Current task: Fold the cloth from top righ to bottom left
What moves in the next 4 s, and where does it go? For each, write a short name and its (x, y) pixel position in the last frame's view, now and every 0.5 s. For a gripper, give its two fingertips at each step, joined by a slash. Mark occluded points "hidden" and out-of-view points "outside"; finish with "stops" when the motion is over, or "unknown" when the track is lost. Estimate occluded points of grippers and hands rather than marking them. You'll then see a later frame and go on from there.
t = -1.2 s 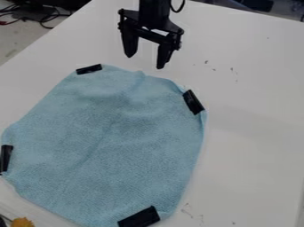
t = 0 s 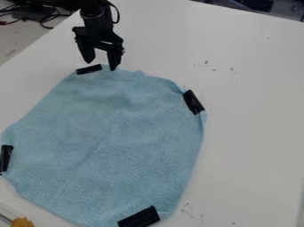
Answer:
light blue cloth with black tape: (105, 145) (105, 145) (105, 145) (102, 143) (102, 138) (102, 139) (101, 152) (104, 157) (107, 162)
black robot gripper: (89, 63)/(113, 71) (85, 67)/(107, 74) (81, 70)/(102, 77) (86, 72)/(94, 75) (91, 65)/(95, 68) (101, 70)/(106, 73) (116, 100)/(122, 103) (125, 110)/(131, 113) (133, 120)/(140, 123)

